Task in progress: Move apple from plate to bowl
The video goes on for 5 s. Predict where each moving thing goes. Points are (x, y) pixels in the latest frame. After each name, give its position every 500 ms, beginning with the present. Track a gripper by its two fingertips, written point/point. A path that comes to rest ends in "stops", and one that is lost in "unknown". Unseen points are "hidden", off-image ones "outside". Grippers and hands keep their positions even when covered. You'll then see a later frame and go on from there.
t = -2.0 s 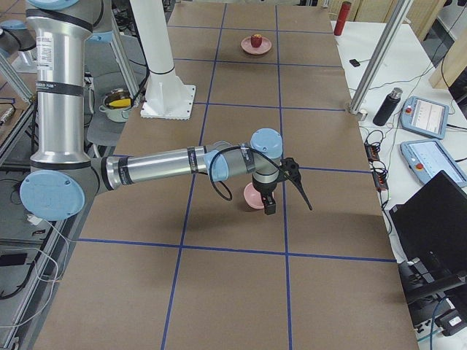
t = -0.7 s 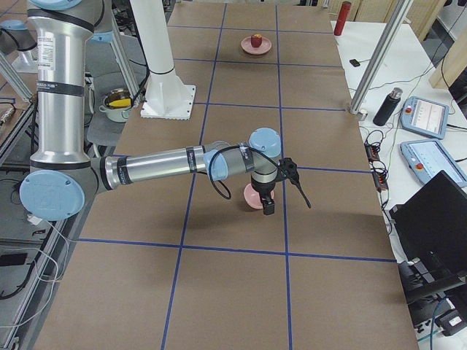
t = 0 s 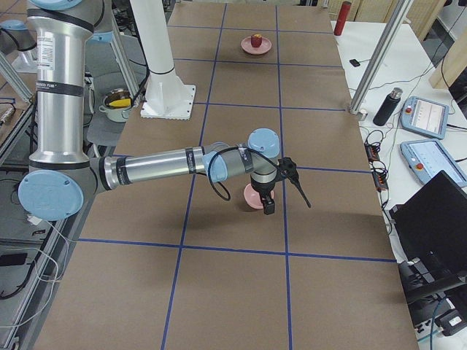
pink bowl: (258, 196) (258, 196) (258, 196) (258, 196) (258, 196) (258, 196) (258, 196) (259, 193) (260, 187) (265, 158) (270, 130)
robot's left gripper: (265, 1)/(261, 6) outside/(261, 6) (264, 0)/(261, 6) (264, 0)/(261, 6) (265, 0)/(262, 6) (265, 1)/(262, 6) (265, 1)/(262, 6) (265, 1)/(262, 6) (265, 1)/(262, 6) (264, 3)/(261, 8) (259, 25)/(257, 31)
robot's right gripper: (259, 191)/(267, 212) (258, 190)/(266, 211) (258, 191)/(266, 213) (258, 193)/(266, 214) (259, 196)/(267, 217) (258, 189)/(264, 209) (257, 198)/(264, 217) (260, 205)/(263, 212) (264, 198)/(264, 199) (269, 168)/(270, 169) (269, 138)/(269, 139)

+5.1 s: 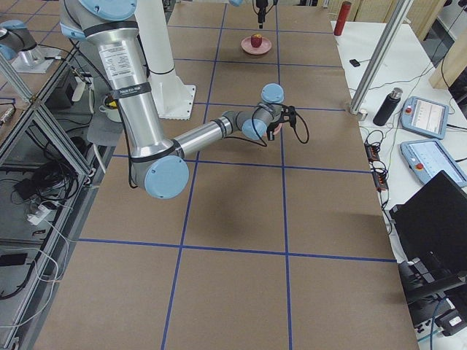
pink bowl: (271, 126) (269, 118) (266, 110) (265, 102) (263, 102) stops
red apple: (256, 41) (256, 41) (256, 41) (257, 41) (263, 44) (268, 46) (268, 56) (265, 70) (262, 83) (260, 92) (260, 96)
robot's left gripper: (259, 28)/(256, 34) (255, 37)/(253, 43) (253, 40)/(251, 47) (253, 44)/(251, 50) (253, 46)/(252, 51) (263, 49)/(263, 55) (263, 58)/(265, 64) (259, 69)/(262, 75) (256, 86)/(259, 94) (258, 97)/(260, 105) (256, 98)/(259, 106)
robot's right gripper: (269, 135)/(269, 136) (266, 125)/(266, 125) (265, 118)/(265, 119) (263, 110)/(263, 111) (262, 109)/(262, 110) (261, 108)/(261, 109) (260, 108)/(260, 111) (262, 110)/(261, 124) (266, 126)/(266, 143) (265, 141)/(266, 157) (265, 143)/(266, 160)

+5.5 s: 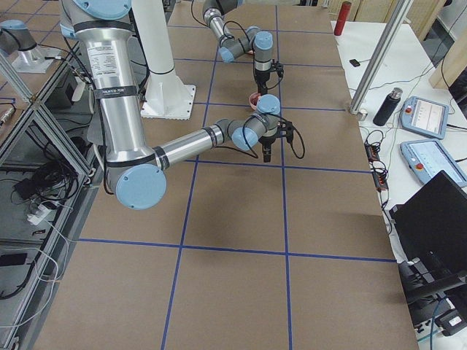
robot's left gripper: (256, 96)/(258, 106) (257, 76)/(258, 84) (262, 31)/(259, 39) (268, 9)/(263, 16) (268, 5)/(264, 11) stops
robot's right gripper: (265, 144)/(266, 161) (269, 145)/(270, 163) (279, 170)/(282, 190) (283, 187)/(288, 209) stops

